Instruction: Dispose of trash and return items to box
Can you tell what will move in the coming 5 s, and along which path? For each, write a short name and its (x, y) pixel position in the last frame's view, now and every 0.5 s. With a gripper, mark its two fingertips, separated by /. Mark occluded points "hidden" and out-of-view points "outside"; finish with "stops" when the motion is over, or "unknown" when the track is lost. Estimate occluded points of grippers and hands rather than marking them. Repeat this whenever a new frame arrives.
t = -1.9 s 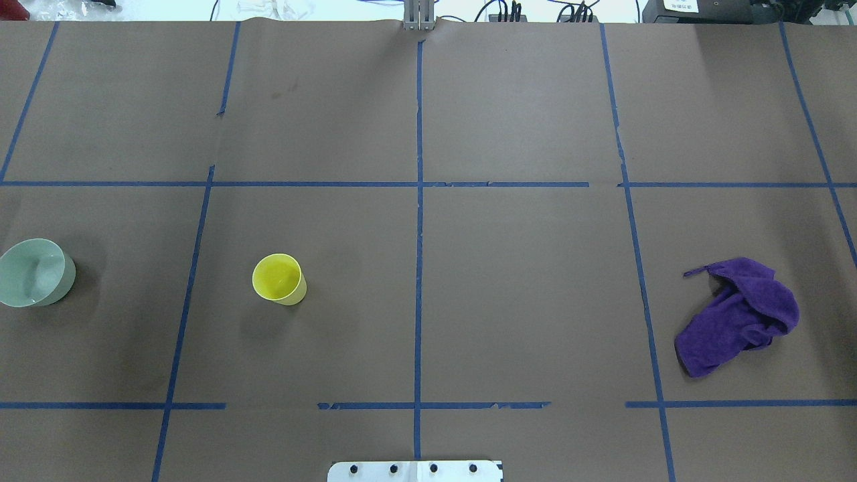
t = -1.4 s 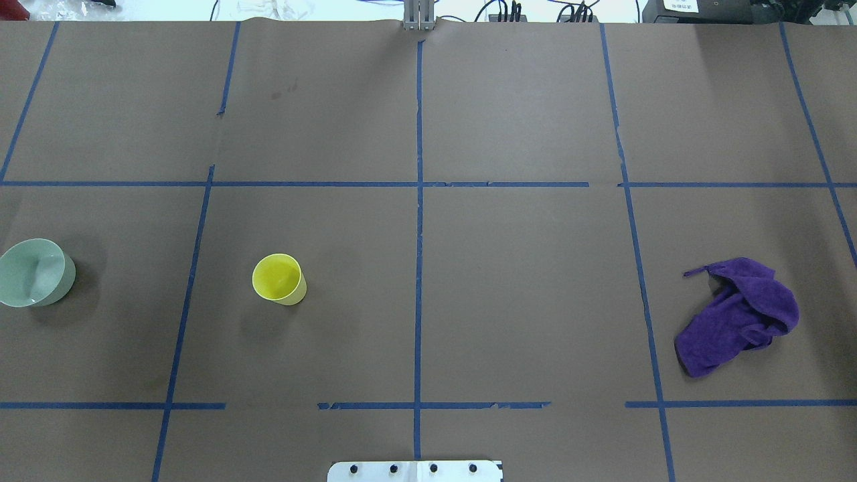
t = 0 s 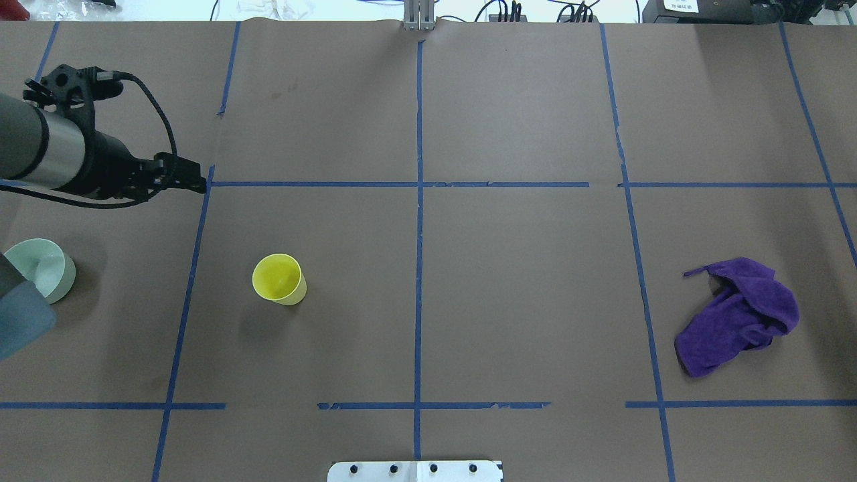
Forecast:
yellow cup: (279, 280) (279, 280) (279, 280) (279, 280) (279, 280) (275, 269) (263, 235) (202, 172) (102, 112) (31, 75) (3, 68)
robot's left gripper: (151, 194)/(203, 187) (210, 235)/(261, 228) (228, 262)/(279, 257) (235, 279)/(283, 276) (244, 281)/(277, 279) (263, 277)/(265, 276) (242, 237)/(243, 237) (181, 169)/(182, 169) (77, 107)/(79, 107) (0, 67)/(2, 68) outside
robot's right gripper: outside outside outside outside outside outside outside (834, 216)/outside (777, 260)/(830, 271) (762, 299)/(816, 308) (765, 319)/(798, 323)

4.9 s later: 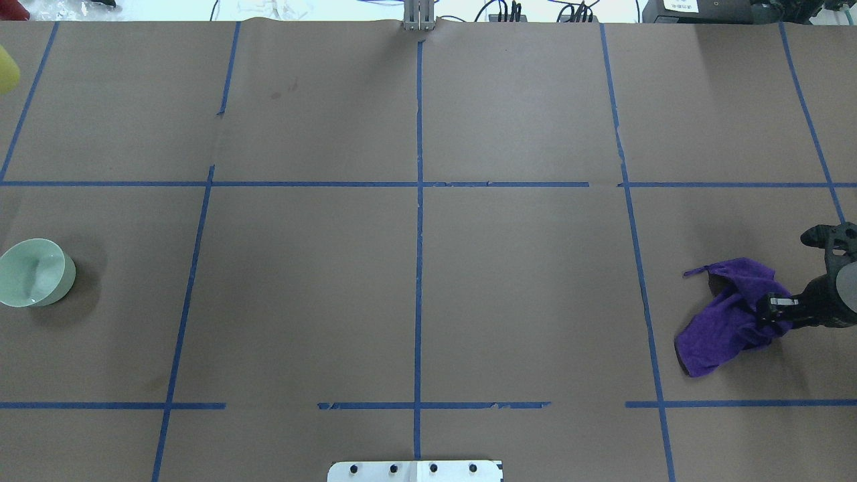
purple cloth: (735, 316) (730, 315) (742, 300) (762, 242) (783, 187) (796, 158) (803, 143) (805, 141) (808, 138) (817, 148) (827, 160)
robot's right gripper: (762, 317)/(805, 322) (776, 319)/(779, 319) (797, 276)/(799, 277) (820, 220)/(822, 221) (852, 153)/(854, 155) outside outside outside outside outside outside

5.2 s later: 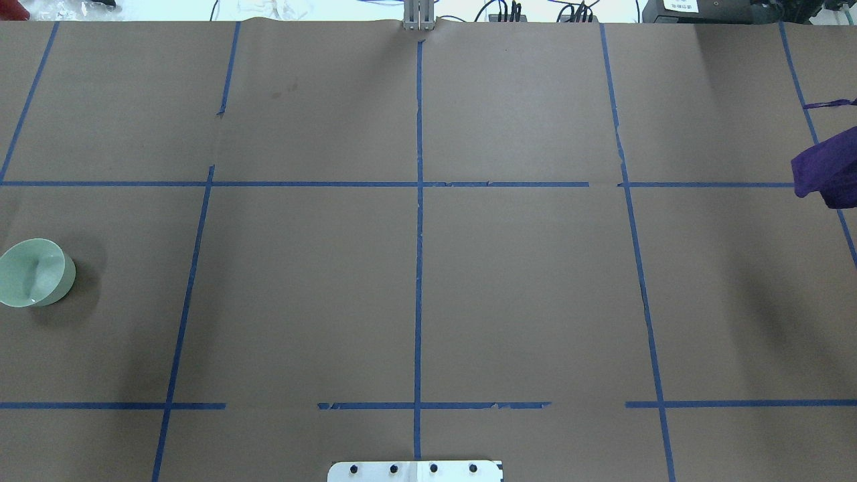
pale green bowl: (36, 273) (36, 273) (36, 273) (36, 273) (47, 273) (54, 275) (28, 257) (3, 234) hidden hidden hidden
robot's left gripper: outside outside outside/(18, 266) outside/(20, 272) (20, 264)/(21, 264) (35, 271)/(36, 271) (6, 257)/(7, 257) outside outside outside outside

